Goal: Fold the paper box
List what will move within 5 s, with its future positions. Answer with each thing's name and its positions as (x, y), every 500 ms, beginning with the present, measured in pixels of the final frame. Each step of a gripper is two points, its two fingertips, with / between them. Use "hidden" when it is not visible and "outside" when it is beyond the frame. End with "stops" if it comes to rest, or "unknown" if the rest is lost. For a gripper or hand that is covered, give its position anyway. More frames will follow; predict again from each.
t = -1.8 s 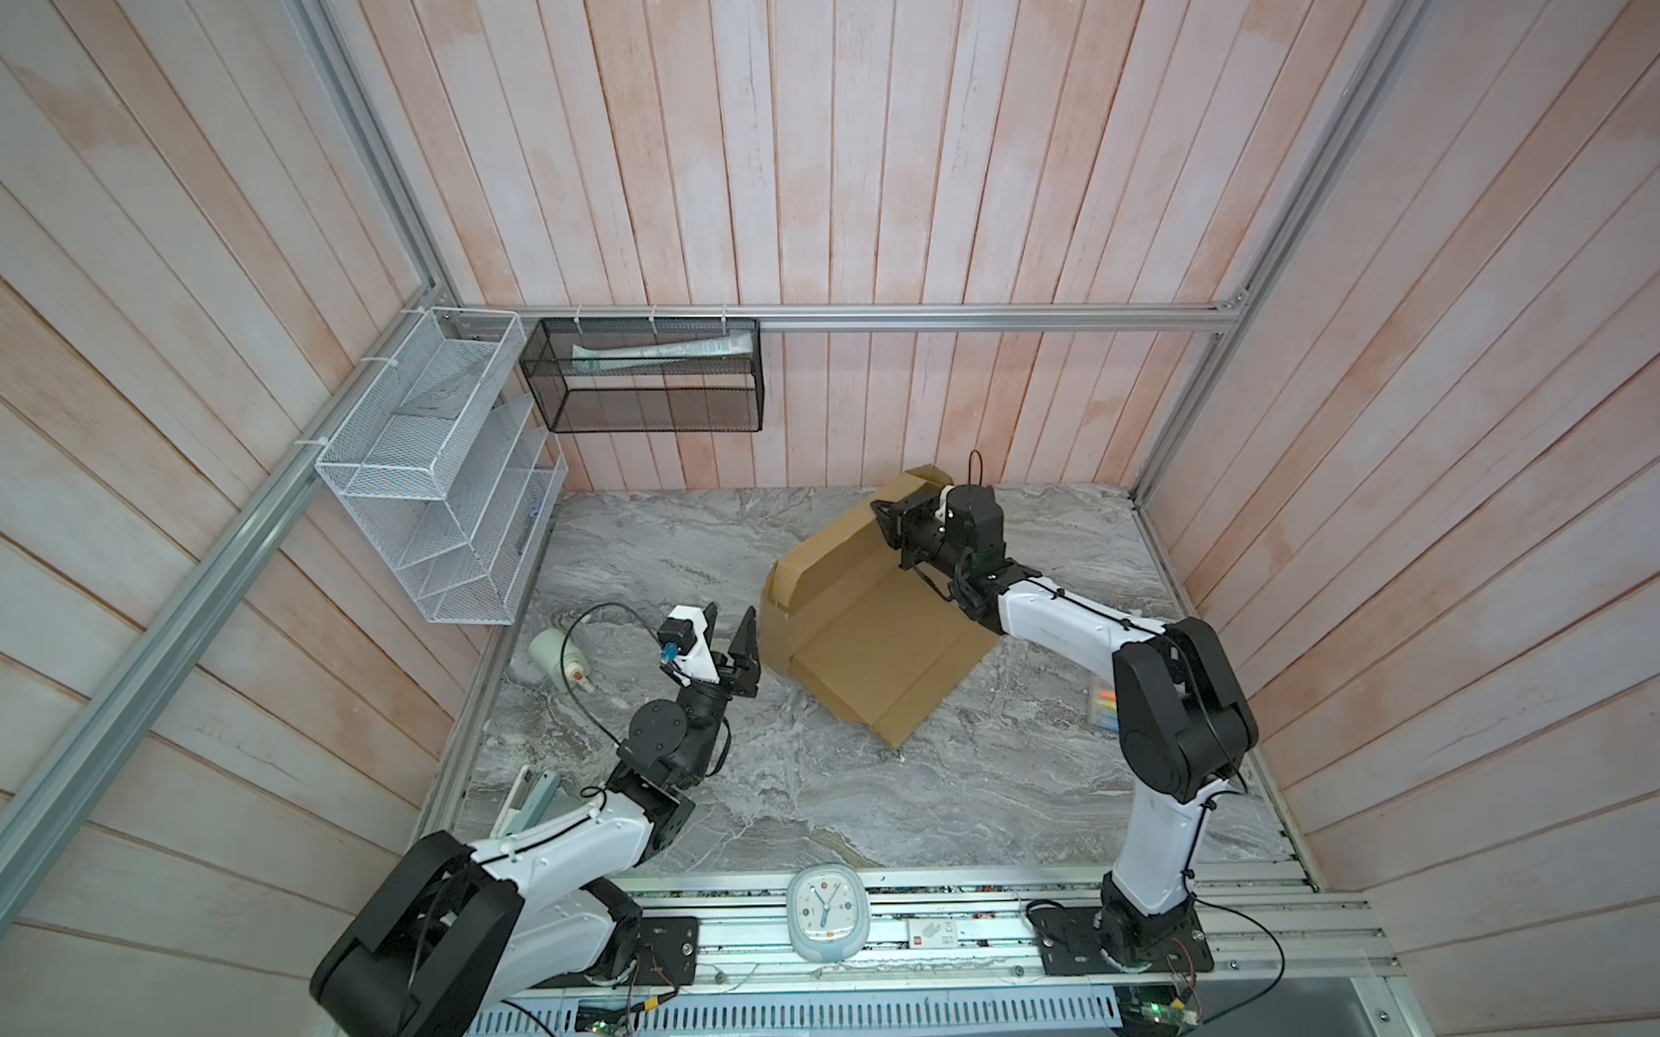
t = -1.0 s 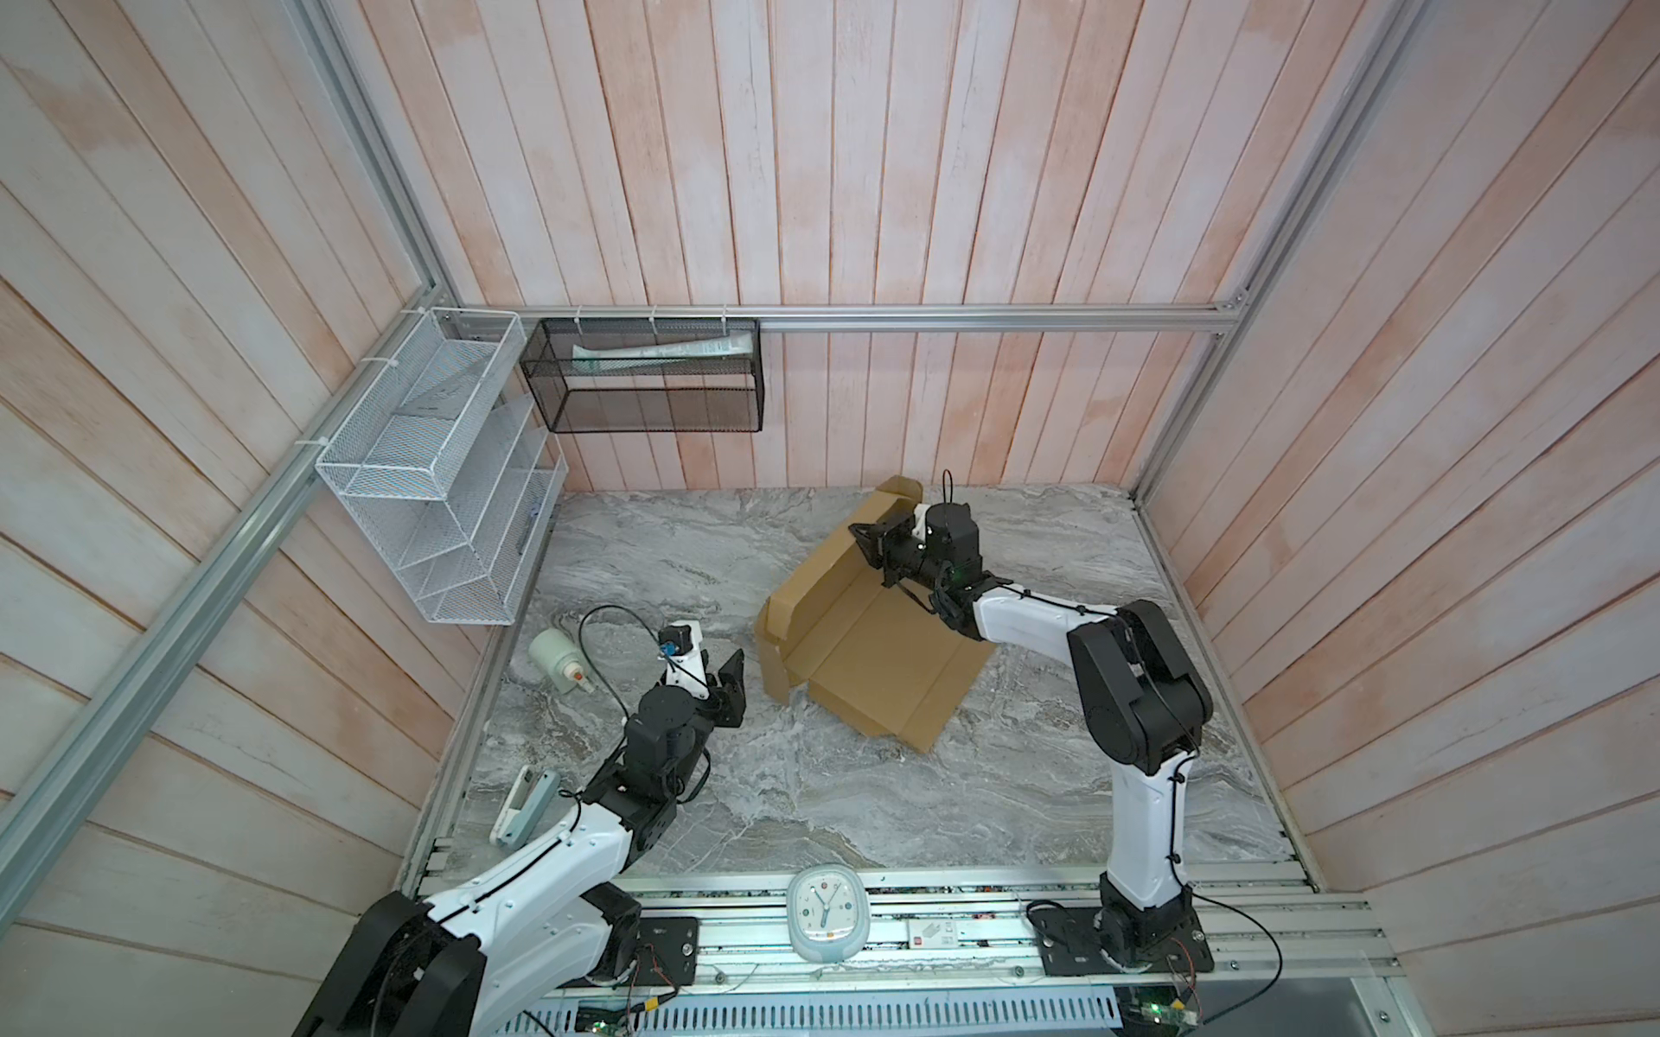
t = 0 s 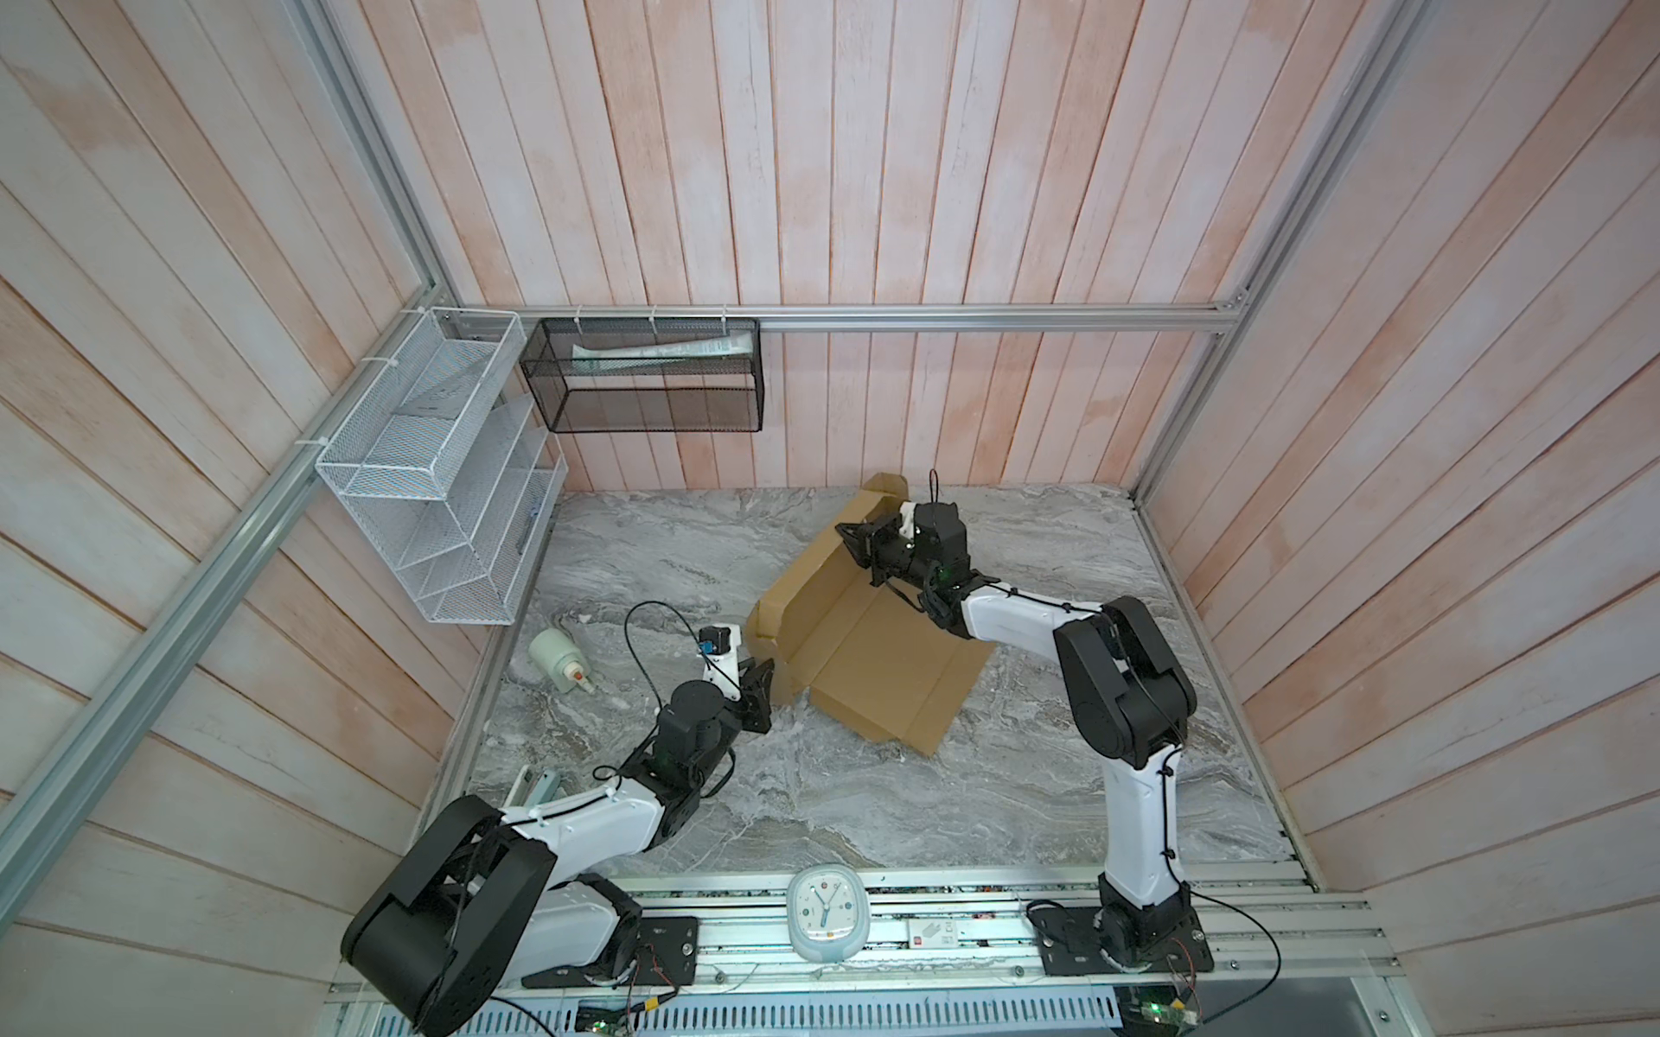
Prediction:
left gripper: (744, 661)/(773, 658) (760, 664)/(786, 661) (768, 664)/(794, 661) (762, 664)/(788, 662) (756, 664)/(782, 663) (753, 666)/(778, 666) (755, 670)/(778, 670) (760, 671)/(781, 671) (772, 660)/(793, 657) (781, 653)/(802, 650) (785, 649)/(803, 647)

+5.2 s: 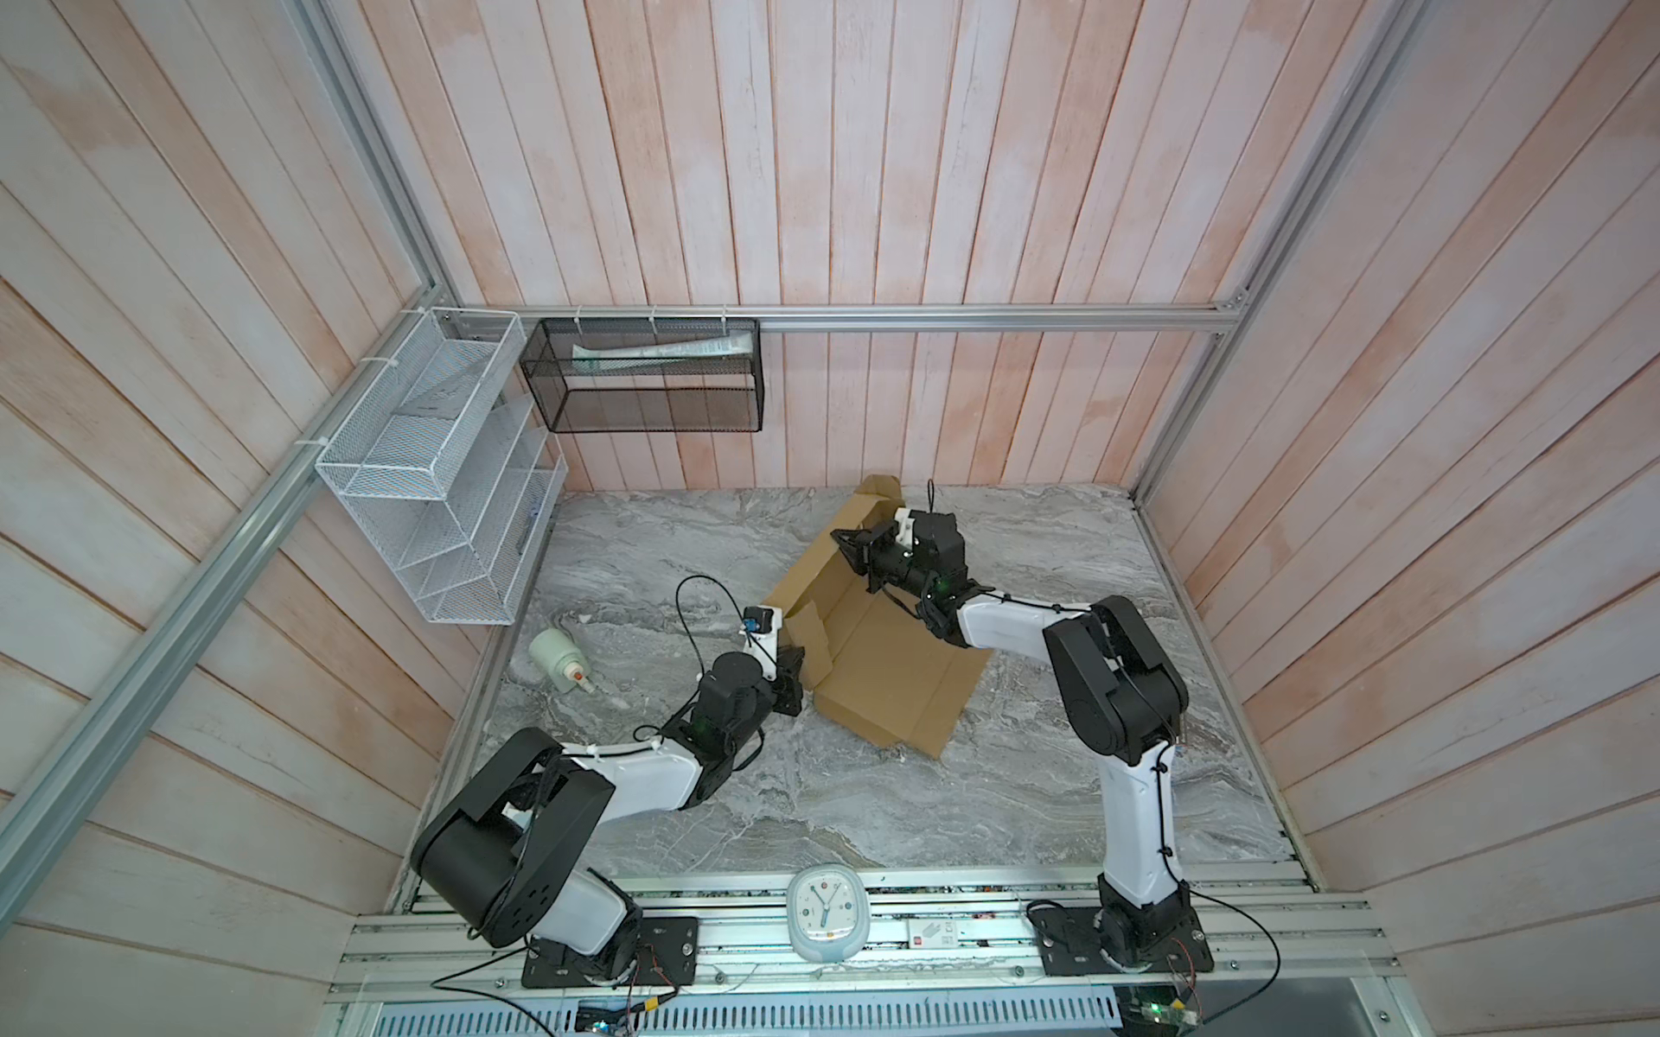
left gripper: (786, 648)/(804, 646) (788, 639)/(805, 636) (783, 633)/(799, 630) (780, 630)/(795, 625) (775, 631)/(790, 626) (769, 635)/(784, 630) (761, 636)/(777, 630) (754, 637)/(769, 632) (751, 634)/(766, 629) stops
right gripper: (830, 531)/(840, 544) (836, 528)/(843, 541) (838, 526)/(846, 539) (838, 526)/(846, 539) (838, 527)/(846, 540) (838, 528)/(846, 541) (839, 528)/(847, 542) (834, 537)/(841, 555) (843, 551)/(849, 569) (856, 567)/(862, 583) (869, 586)/(871, 596)

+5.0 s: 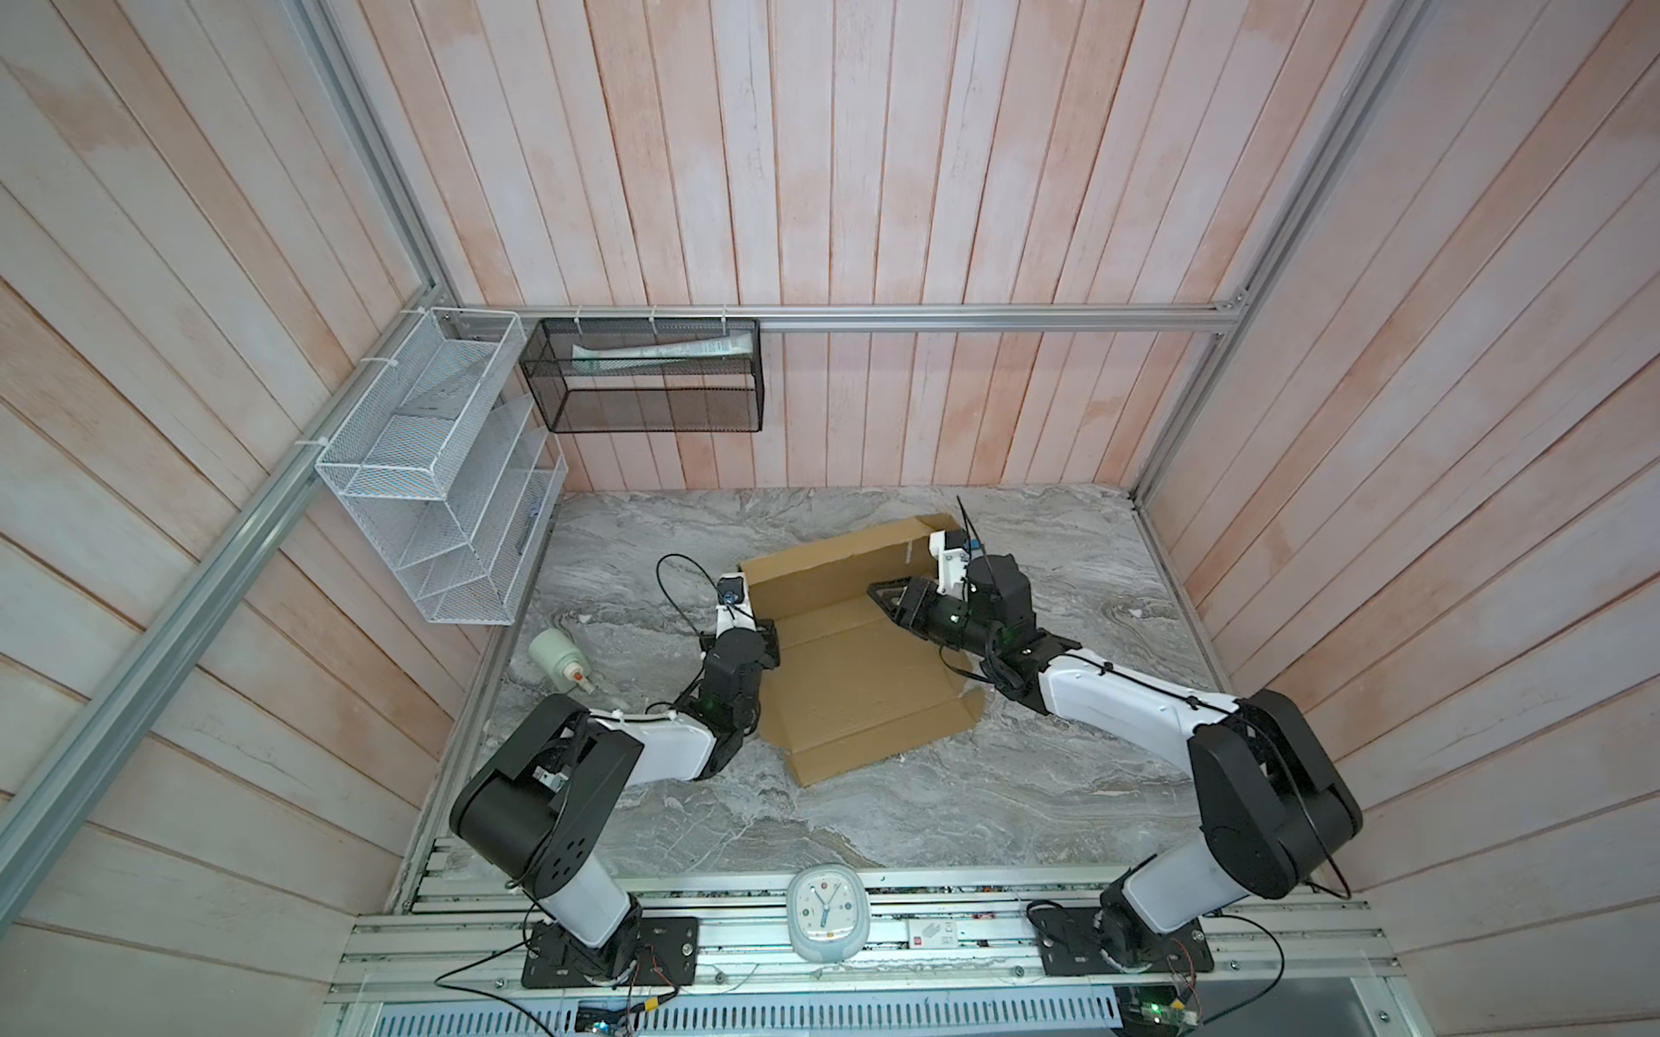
right gripper: (869, 586)/(871, 596) (846, 531)/(851, 542) (833, 544)/(838, 555) stops

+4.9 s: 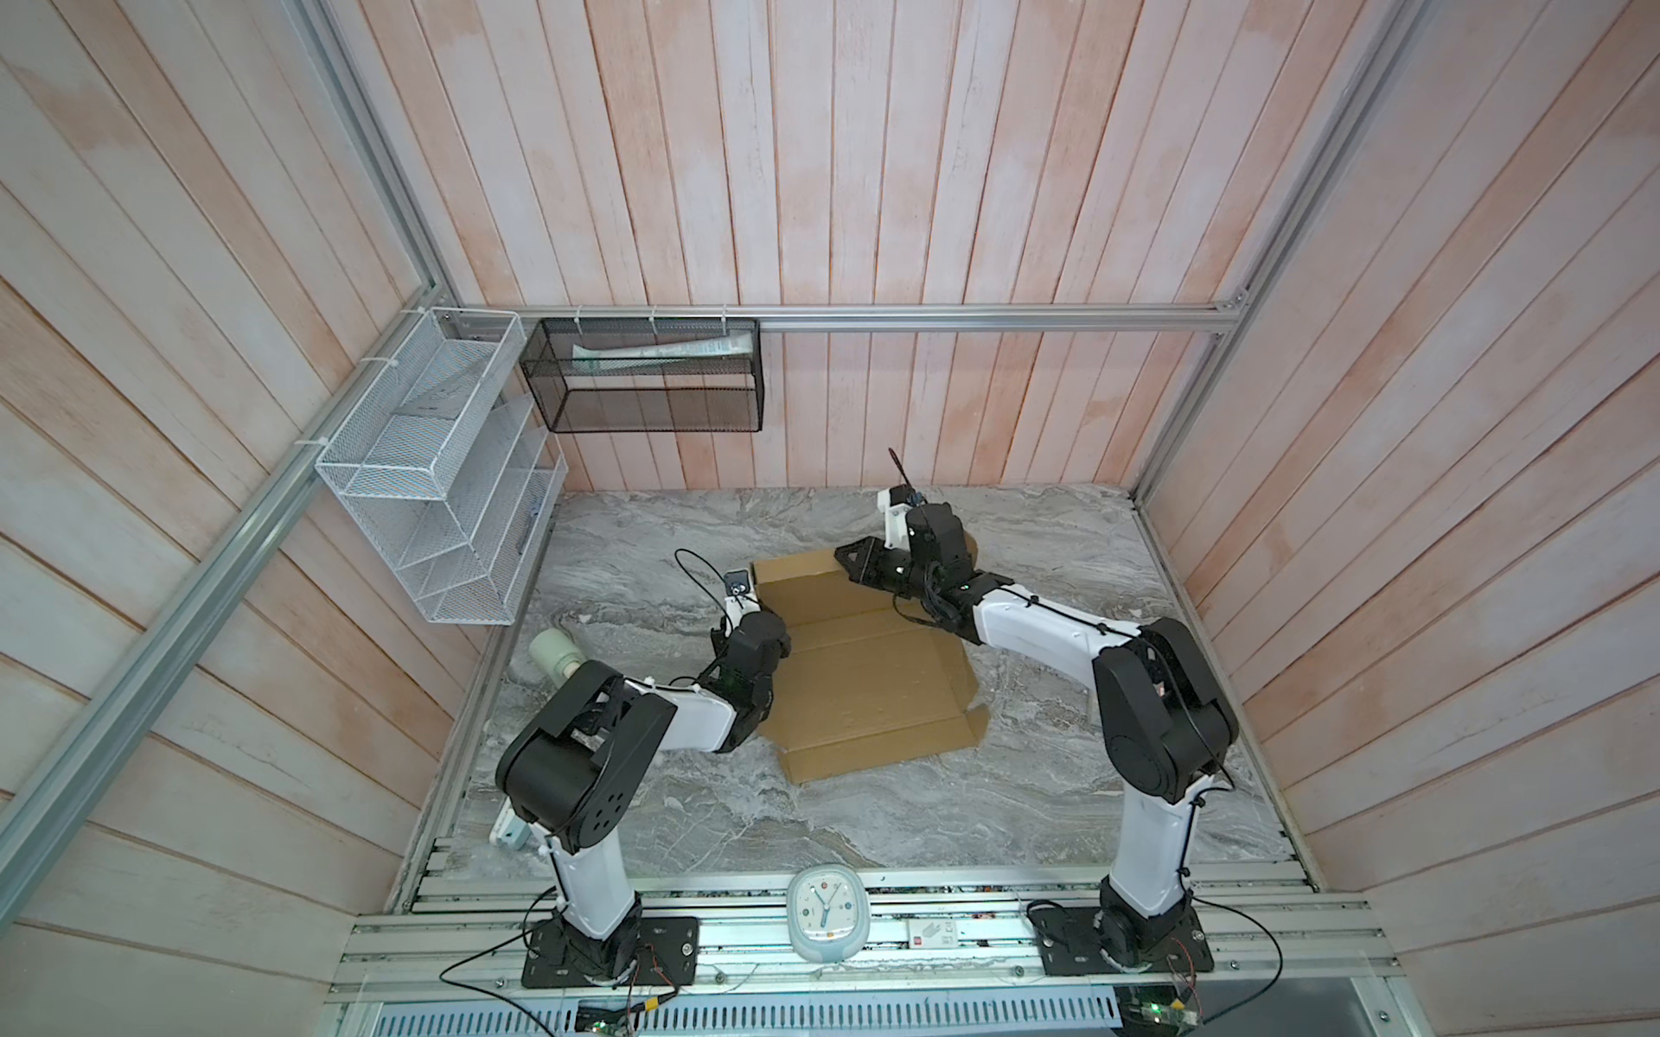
right gripper: (833, 547)/(838, 557) (833, 547)/(838, 557) (833, 547)/(838, 557) (830, 547)/(835, 557) (830, 537)/(838, 547) (871, 528)/(879, 543) (892, 535)/(897, 548) (897, 539)/(902, 551) (888, 544)/(893, 555) stops

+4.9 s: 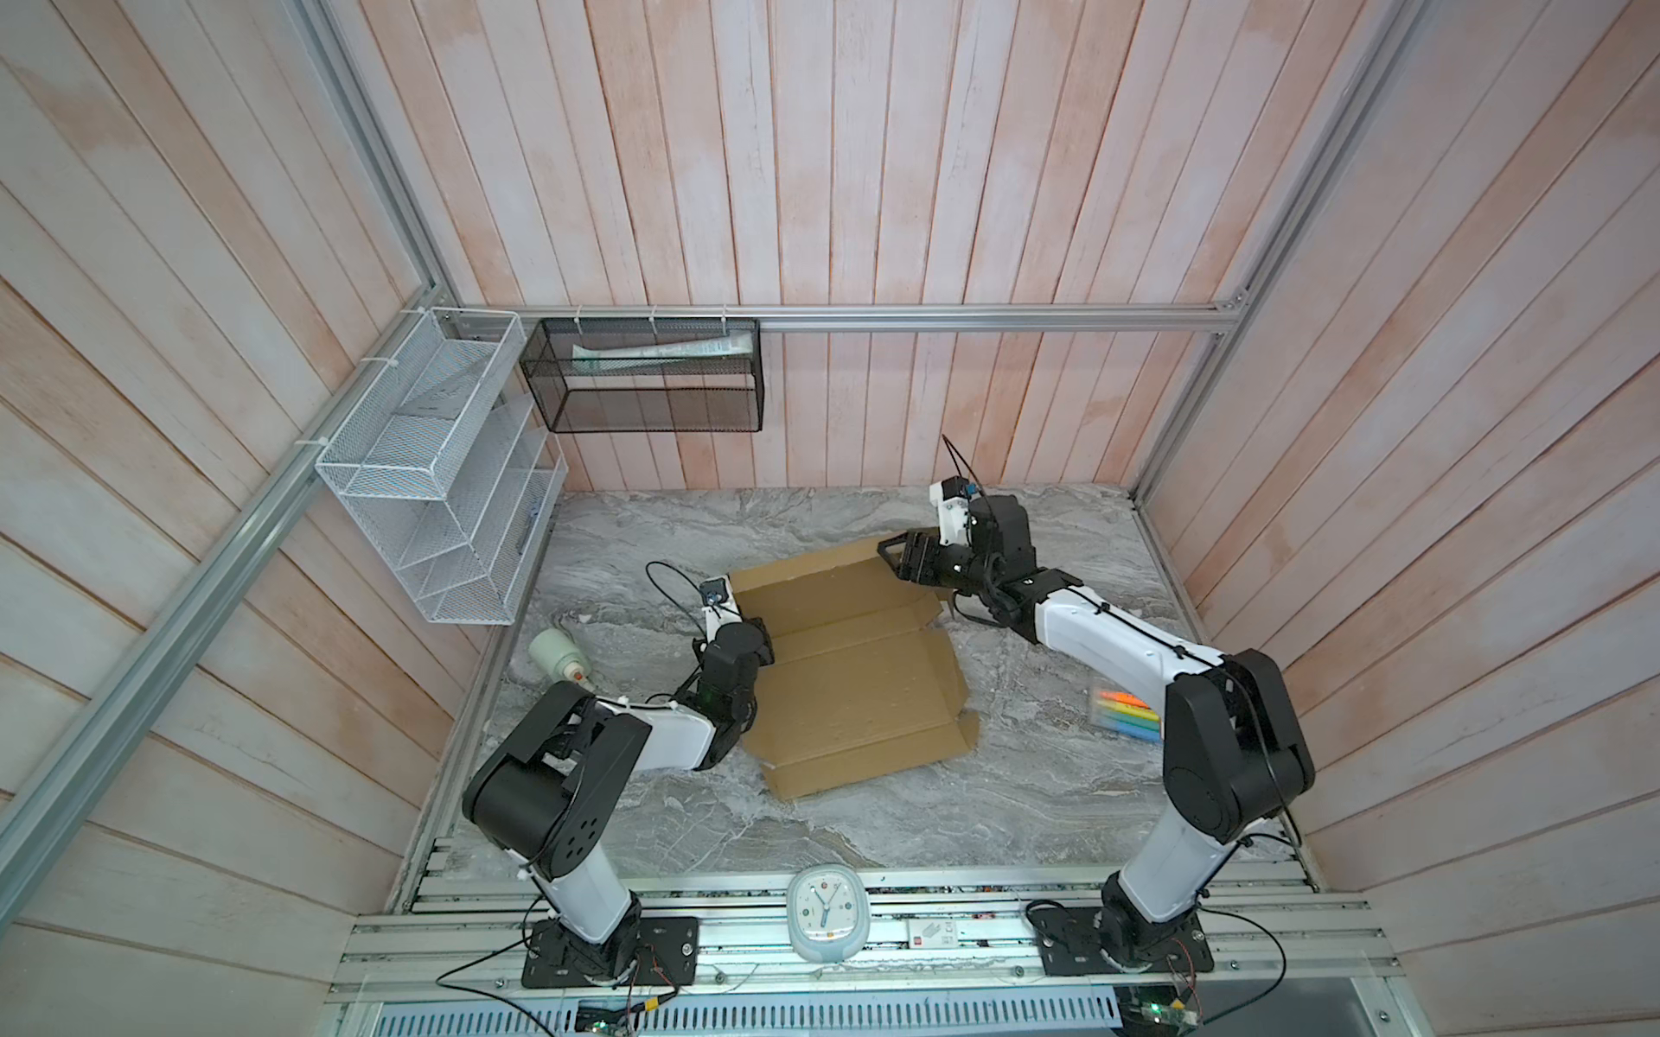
right gripper: (877, 542)/(882, 555) (881, 564)/(886, 576) (885, 587)/(891, 598) (890, 609)/(895, 620) (893, 609)/(898, 620) (897, 609)/(902, 621) (900, 609)/(905, 622) (891, 605)/(898, 618) (883, 601)/(890, 614) (883, 591)/(891, 604) (903, 578)/(911, 593)

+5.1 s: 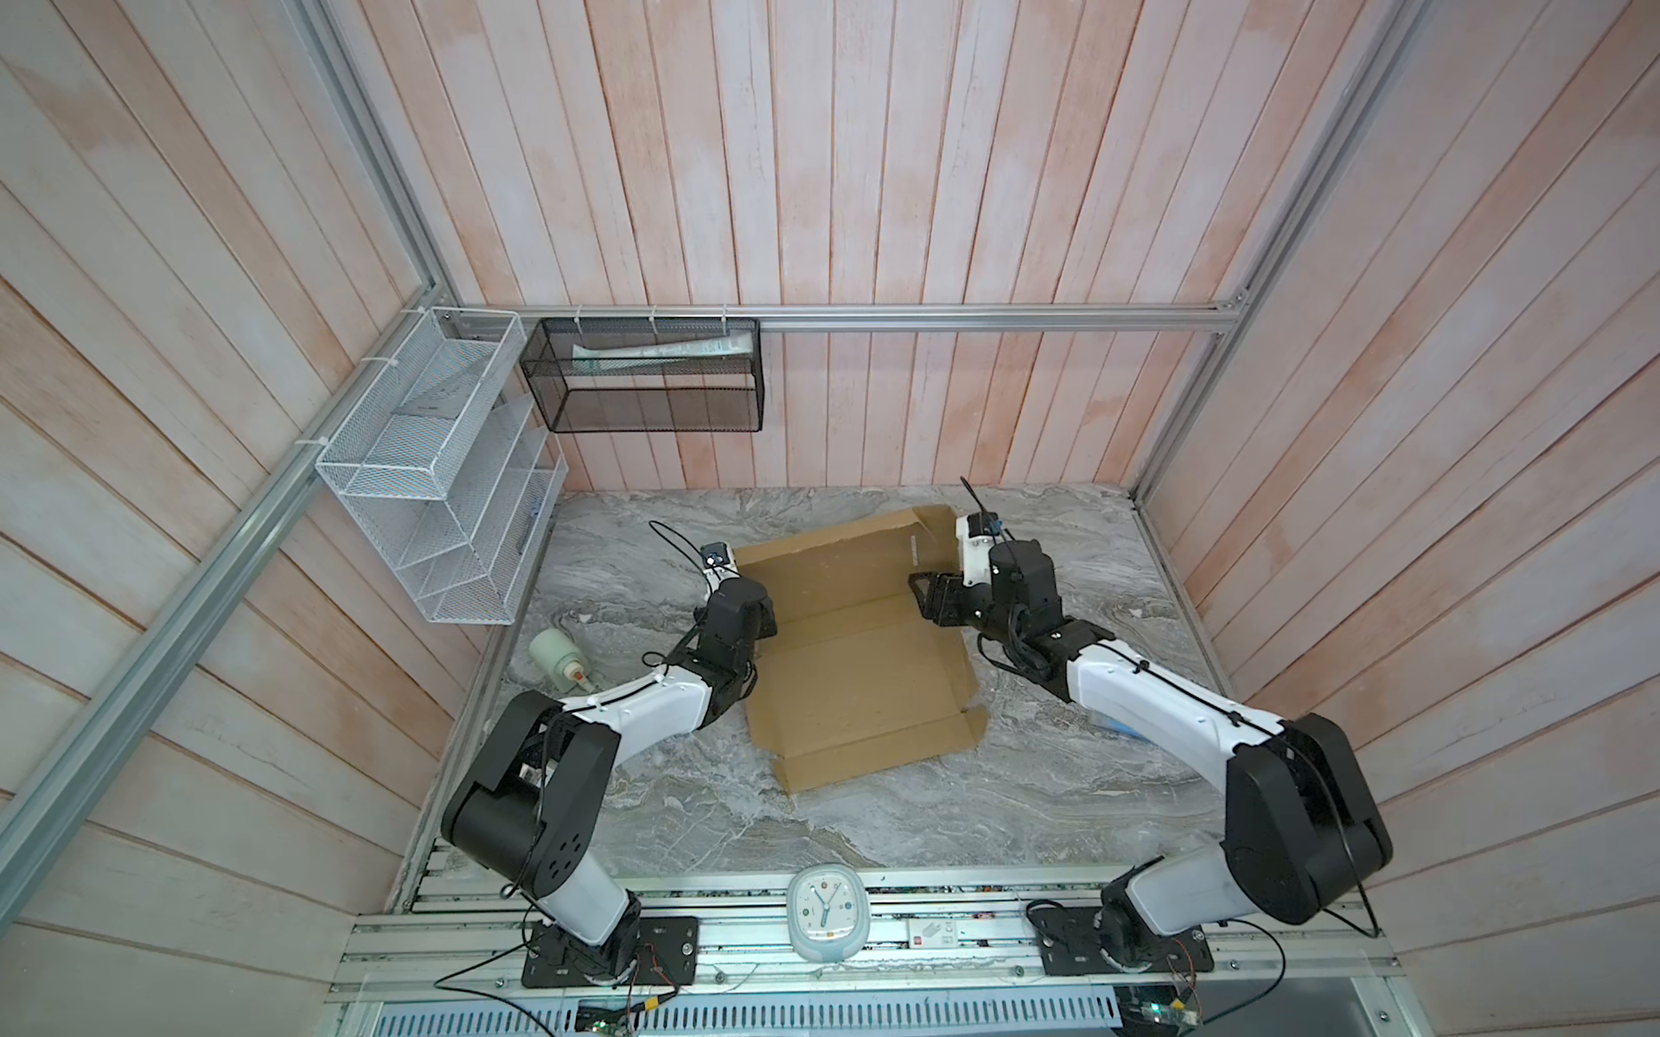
right gripper: (908, 576)/(916, 591) (975, 565)/(980, 583) (979, 558)/(984, 570) (967, 565)/(972, 575) (950, 581)/(954, 590) (940, 589)/(943, 597) (930, 591)/(933, 599) (919, 593)/(924, 600) stops

